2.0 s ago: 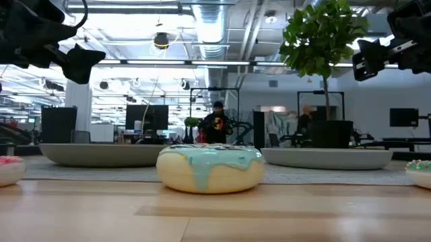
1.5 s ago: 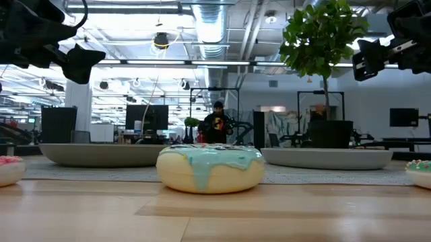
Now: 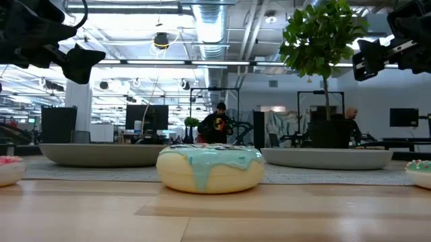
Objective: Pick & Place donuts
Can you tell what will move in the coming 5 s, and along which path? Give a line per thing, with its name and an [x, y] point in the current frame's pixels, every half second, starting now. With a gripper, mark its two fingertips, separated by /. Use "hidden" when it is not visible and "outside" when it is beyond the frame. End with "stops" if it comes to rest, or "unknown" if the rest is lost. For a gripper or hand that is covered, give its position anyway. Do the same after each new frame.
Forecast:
robot's right gripper: [392, 27]/[358, 46] [392, 27]/[358, 46] [391, 28]/[358, 46] [391, 28]/[357, 46] [391, 28]/[357, 46] [391, 29]/[357, 45] [378, 32]/[349, 49] [369, 35]/[344, 52] [365, 30]/[342, 48] [366, 22]/[343, 41] [357, 28]/[339, 44]

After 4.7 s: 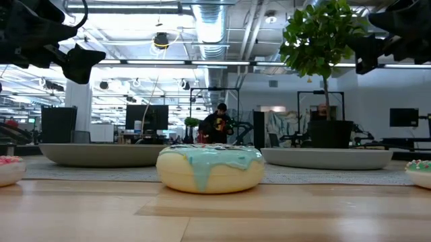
robot's right gripper: [365, 21]/[343, 40] [350, 28]/[333, 43] [302, 23]/[291, 35] [248, 51]/[246, 55] [217, 73]/[221, 71] [212, 107]/[217, 100] [206, 117]/[211, 110] [204, 119]/[209, 112] [208, 132]/[212, 125] stops

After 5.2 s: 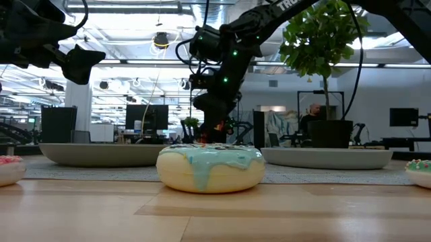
robot's right gripper: [205, 133]/[213, 127] [207, 133]/[214, 127] [210, 150]/[216, 143] [207, 147]/[214, 140] [205, 146]/[210, 142] [203, 147]/[209, 142] [206, 149]/[211, 143] [209, 150]/[213, 145] [208, 148]/[212, 144] stops

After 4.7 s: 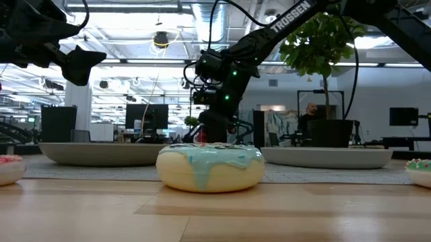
robot's right gripper: [209, 145]/[209, 145] [210, 145]/[210, 145] [210, 146]/[211, 145] [210, 149]/[212, 146] [210, 149]/[213, 146] [211, 150]/[214, 146] [211, 150]/[213, 147] [211, 149]/[214, 145] [211, 138]/[216, 134] stops

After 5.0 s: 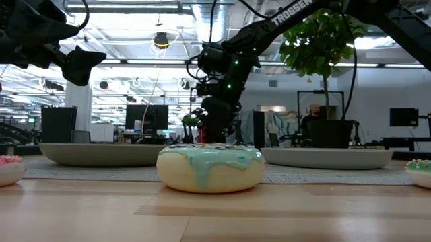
robot's right gripper: [209, 137]/[215, 134] [212, 138]/[217, 135] [212, 138]/[218, 135] [211, 137]/[218, 134] [209, 136]/[216, 133] [207, 135]/[214, 132] [210, 136]/[217, 133] [229, 140]/[233, 135] [228, 120]/[234, 116] [212, 134]/[221, 132] [212, 137]/[221, 136]

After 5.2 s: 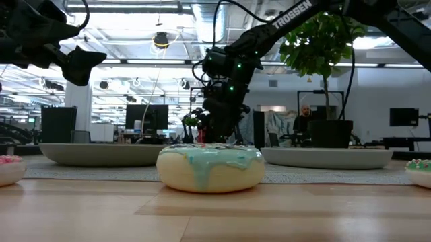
purple iced donut: hidden hidden hidden [211, 154] hidden hidden hidden hidden [216, 149] stops
robot's right gripper: [214, 138]/[222, 136] [213, 138]/[220, 135] [219, 144]/[226, 139] [221, 151]/[228, 147] [219, 147]/[227, 143] [218, 144]/[227, 140] [217, 144]/[227, 142] [219, 148]/[228, 145] [228, 151]/[235, 149] [229, 150]/[233, 149] [225, 141]/[229, 140]

